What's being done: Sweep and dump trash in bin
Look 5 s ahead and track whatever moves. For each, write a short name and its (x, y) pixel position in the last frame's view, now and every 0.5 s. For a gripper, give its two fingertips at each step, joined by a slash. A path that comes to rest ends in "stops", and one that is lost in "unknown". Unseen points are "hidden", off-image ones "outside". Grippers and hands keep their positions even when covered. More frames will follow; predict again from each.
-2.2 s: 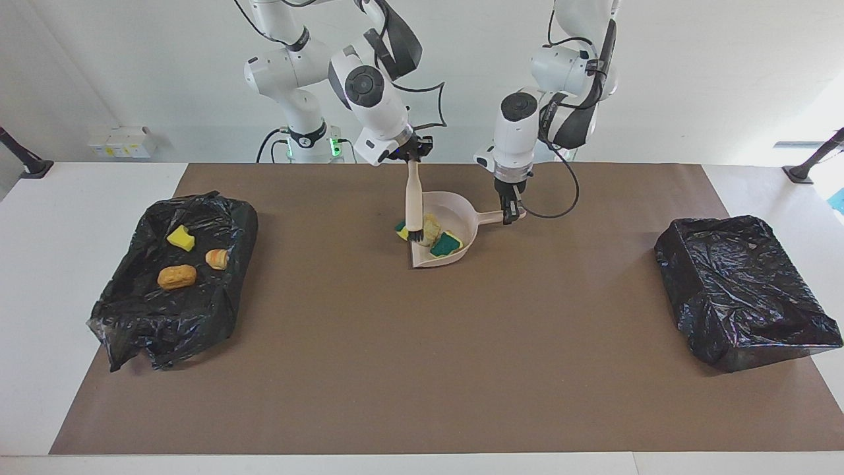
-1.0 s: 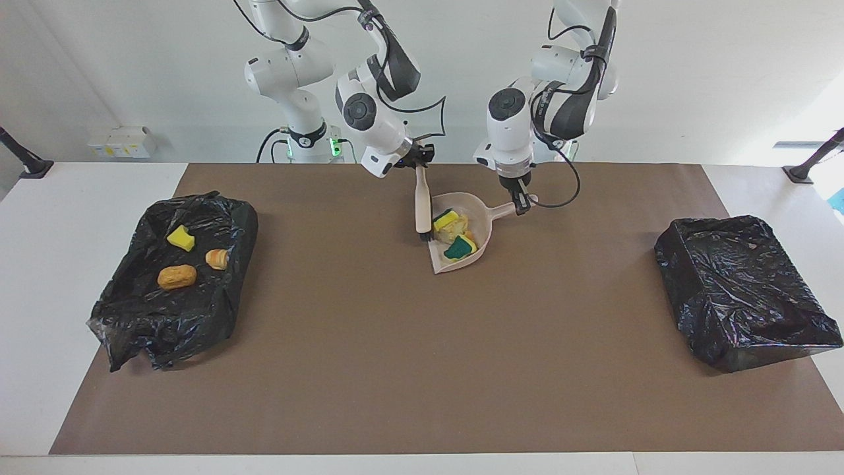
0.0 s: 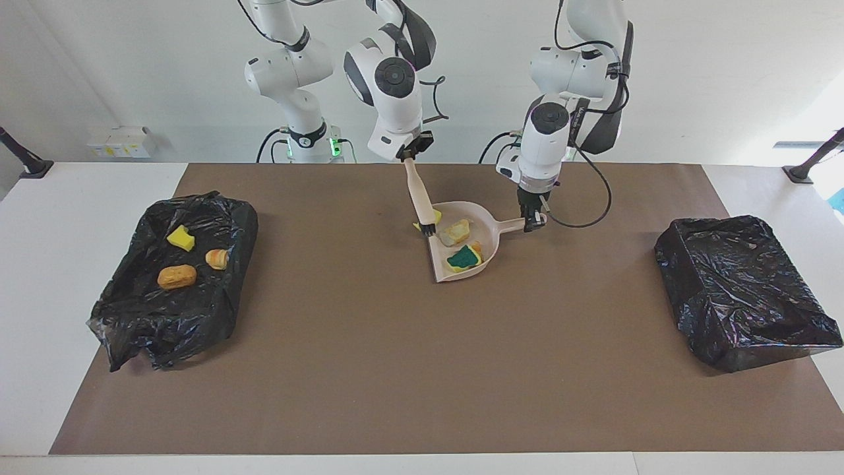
beige hand brush: (419, 197) (414, 196) (407, 190) (422, 193) (433, 198) (432, 208) stops
beige dustpan: (468, 239) (470, 240) (496, 239) (526, 231) (566, 234) (683, 260) (739, 263) (786, 268) (795, 261) (809, 248) (787, 248)
small yellow-green sponge: (429, 219) (433, 220) (468, 217) (511, 211) (553, 213) (662, 237) (713, 241) (754, 247) (745, 246) (726, 245) hidden
large green-yellow sponge: (463, 259) (466, 260) (496, 261) (531, 255) (576, 258) (700, 282) (756, 283) (798, 291) (784, 299) (757, 314) (743, 321)
pale bread chunk: (454, 232) (459, 234) (488, 234) (526, 229) (570, 230) (687, 250) (741, 251) (784, 255) (773, 259) (750, 265) hidden
orange pastry piece: (473, 249) (476, 248) hidden hidden hidden hidden hidden (810, 277) (794, 284) (766, 297) (753, 302)
robot's left gripper: (524, 223)/(527, 232) (537, 227)/(541, 236) (552, 235)/(556, 244) (598, 223)/(603, 234) (678, 231)/(686, 243) (765, 230)/(776, 241) (839, 224)/outside outside outside outside outside
robot's right gripper: (402, 160)/(411, 157) (393, 149)/(402, 149) (399, 149)/(408, 149) (426, 161)/(435, 161) (430, 169)/(439, 169) (428, 177)/(436, 176) (427, 178)/(435, 177) (418, 180)/(440, 178) (397, 196)/(429, 194) (326, 228)/(363, 232) (254, 219)/(295, 223)

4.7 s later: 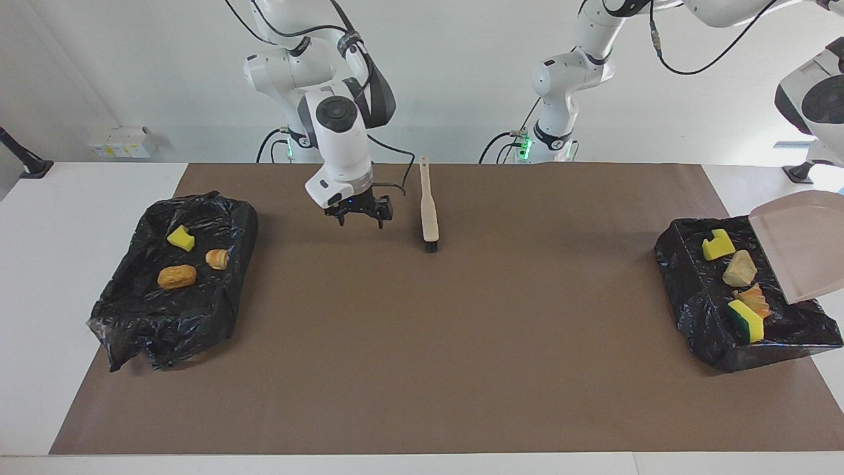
beige dustpan: (815, 243) (764, 253) (713, 263) (630, 280) (580, 291) (529, 306) (467, 318) (441, 311) stops
robot's left gripper: outside outside (794, 206)/(806, 217) (690, 219)/(702, 229) (594, 226)/(608, 232) (530, 244)/(543, 247) (469, 253)/(481, 256) (448, 245)/(460, 248) (441, 249)/(462, 251) (474, 259)/(511, 258) (566, 273)/(603, 266)
robot's right gripper: (294, 230)/(332, 235) (229, 202)/(273, 206) (183, 175)/(231, 181) (173, 172)/(220, 179) (175, 173)/(221, 179) (177, 173)/(223, 179) (183, 175)/(229, 180) (183, 175)/(229, 180) (184, 175)/(231, 180) (184, 175)/(231, 180) (193, 173)/(238, 176)

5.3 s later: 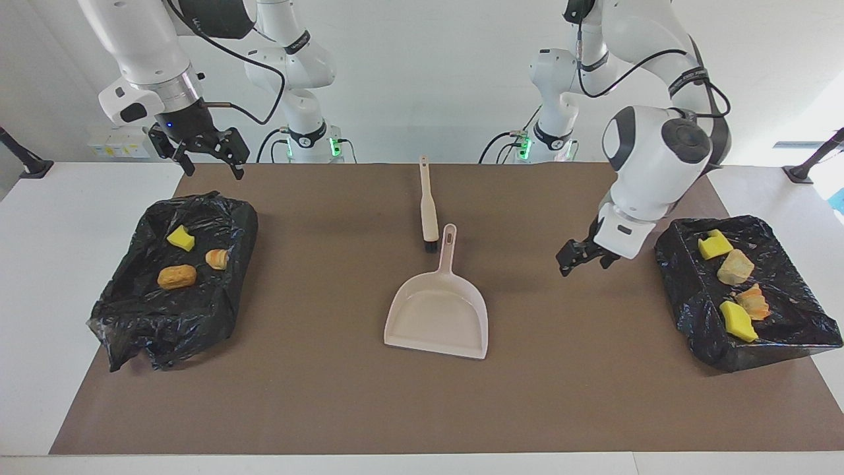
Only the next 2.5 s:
robot's left gripper: (623, 249)/(663, 245) (641, 224)/(685, 225) (637, 221)/(681, 223) (634, 201)/(679, 204) (631, 171)/(676, 175) (636, 176)/(682, 179)

